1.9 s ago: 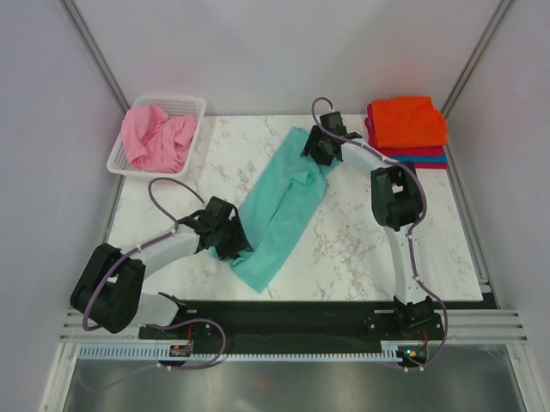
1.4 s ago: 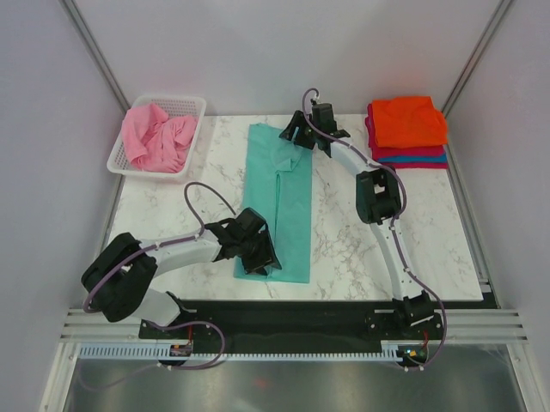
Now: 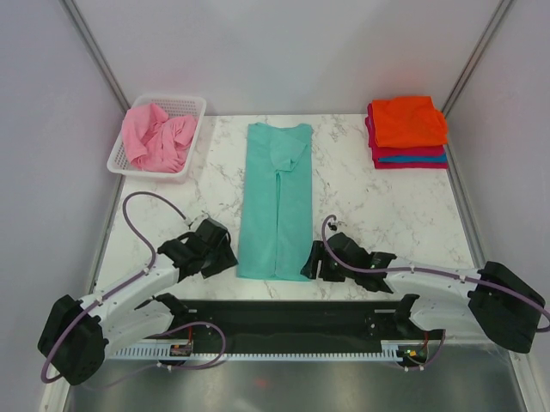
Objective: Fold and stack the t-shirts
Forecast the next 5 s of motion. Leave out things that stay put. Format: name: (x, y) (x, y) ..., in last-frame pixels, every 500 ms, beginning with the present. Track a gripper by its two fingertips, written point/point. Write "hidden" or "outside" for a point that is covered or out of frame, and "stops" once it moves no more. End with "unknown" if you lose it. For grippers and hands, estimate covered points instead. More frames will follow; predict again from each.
teal t-shirt: (277, 203) (277, 203) (277, 203) (278, 210) (278, 198) (277, 187) (277, 184) stops
robot's left gripper: (220, 269)/(236, 262) (225, 272)/(240, 266) (237, 272)/(240, 270) (247, 273)/(247, 273) (242, 237)/(242, 237) (237, 198)/(237, 198) (249, 179)/(249, 179) (248, 173)/(249, 173) (239, 150)/(250, 146) (226, 217)/(237, 212) (227, 223)/(237, 217)
robot's right gripper: (302, 271)/(319, 273) (302, 274)/(309, 275) (307, 275)/(308, 275) (309, 280)/(309, 280) (309, 236)/(309, 236) (310, 197)/(310, 197) (309, 188)/(309, 188) (307, 180)/(307, 180) (313, 142)/(329, 146) (307, 228)/(324, 233) (305, 223)/(311, 225)

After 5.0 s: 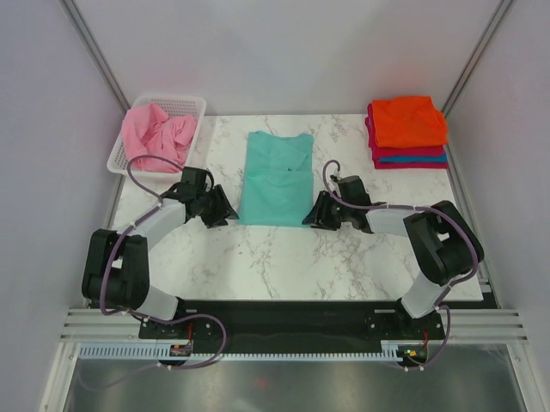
teal t-shirt: (277, 180) (277, 180) (277, 181) (279, 192) (279, 229) (278, 230) (277, 226) (277, 220) (277, 218) stops
robot's left gripper: (227, 222)/(237, 217) (227, 226)/(237, 220) (237, 220)/(242, 217) (247, 228)/(247, 228) (245, 256)/(245, 256) (237, 246)/(237, 246) (230, 212)/(230, 212) (239, 203)/(239, 202) (233, 170)/(245, 165) (258, 244)/(265, 242) (248, 245)/(250, 244)
robot's right gripper: (304, 222)/(312, 225) (307, 224)/(307, 224) (307, 224)/(307, 224) (315, 232)/(315, 232) (325, 249)/(325, 249) (327, 230)/(327, 230) (318, 202)/(318, 202) (309, 189)/(316, 191) (307, 167)/(327, 171) (300, 243)/(307, 245) (294, 275)/(299, 275)

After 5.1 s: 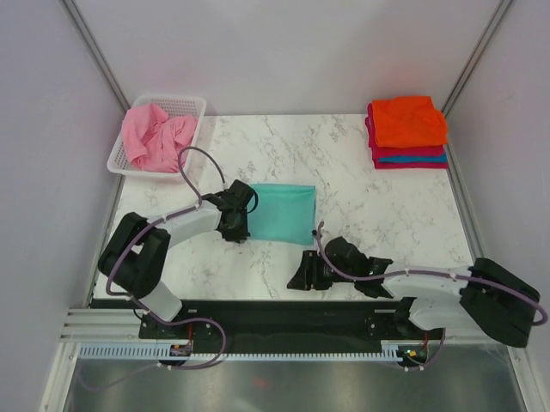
teal t-shirt: (278, 214) (277, 214) (277, 214) (269, 217) (286, 201) (341, 148) (371, 127) (383, 110) (393, 109) (400, 112) (405, 113)
robot's left gripper: (239, 240)/(242, 240) (218, 232)/(224, 231) (207, 230)/(214, 229) (202, 231)/(209, 230) (200, 230)/(207, 229) stops
robot's right gripper: (288, 284)/(299, 284) (318, 207)/(340, 214) (305, 199)/(322, 207) (303, 210)/(305, 211) (312, 187)/(312, 187) (352, 129)/(352, 129) (379, 106)/(379, 106) (396, 84)/(396, 84) (405, 86)/(405, 86) (418, 89)/(418, 89) (432, 89)/(432, 89)

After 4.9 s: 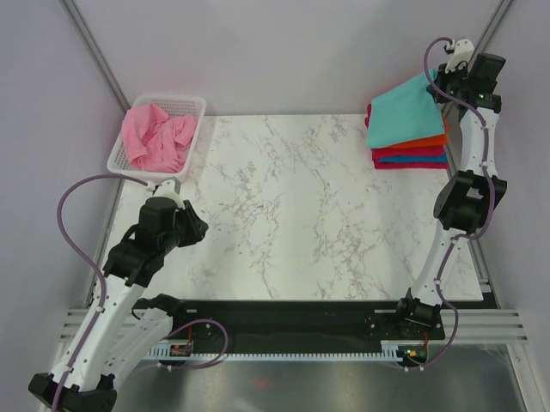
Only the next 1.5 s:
robot's right gripper: (431, 88)/(431, 88) (436, 101)/(437, 101) (436, 108)/(459, 111) (436, 57)/(468, 69)

